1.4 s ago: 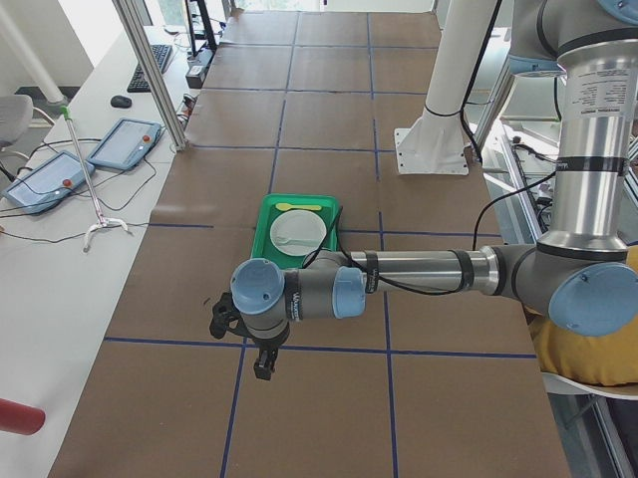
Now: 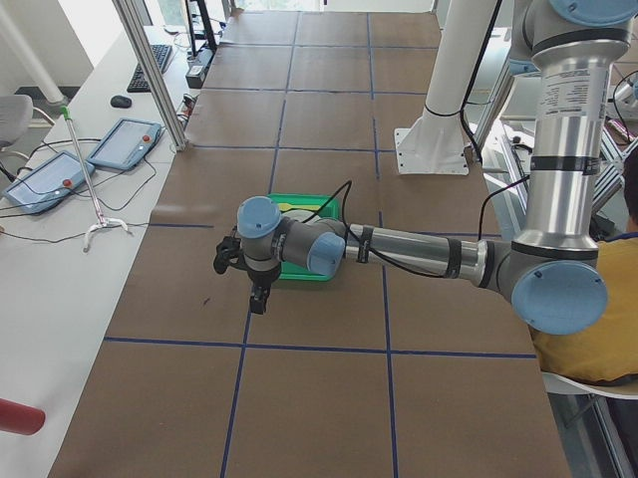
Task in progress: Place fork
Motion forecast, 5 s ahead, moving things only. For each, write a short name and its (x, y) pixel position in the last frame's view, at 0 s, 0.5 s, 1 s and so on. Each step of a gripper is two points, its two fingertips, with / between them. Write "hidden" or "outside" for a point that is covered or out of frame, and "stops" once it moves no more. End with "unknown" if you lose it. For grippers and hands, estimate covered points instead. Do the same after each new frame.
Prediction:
pale green plastic fork: hidden hidden (297, 241) (297, 241) (297, 241) (297, 241) (292, 236) (288, 232) (287, 245) (287, 261) (287, 264)
black robot gripper: (257, 314)/(259, 308) (266, 287)/(268, 281) (276, 260)/(277, 255) (282, 247)/(283, 242) (286, 246)/(287, 241) (290, 245)/(291, 240) (286, 240)/(287, 235) (283, 235)/(284, 231) (283, 248)/(284, 244) (283, 264)/(284, 260) (281, 267)/(282, 262)

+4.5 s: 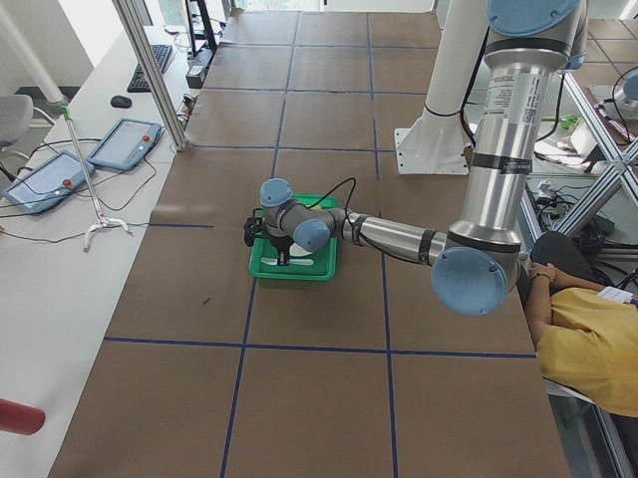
black robot gripper: (283, 265)/(284, 261) (281, 267)/(282, 263) (278, 269)/(279, 264) (272, 285)/(273, 280) (262, 315)/(264, 309) (251, 337)/(253, 330) (241, 353)/(244, 346) (239, 353)/(242, 346) stops

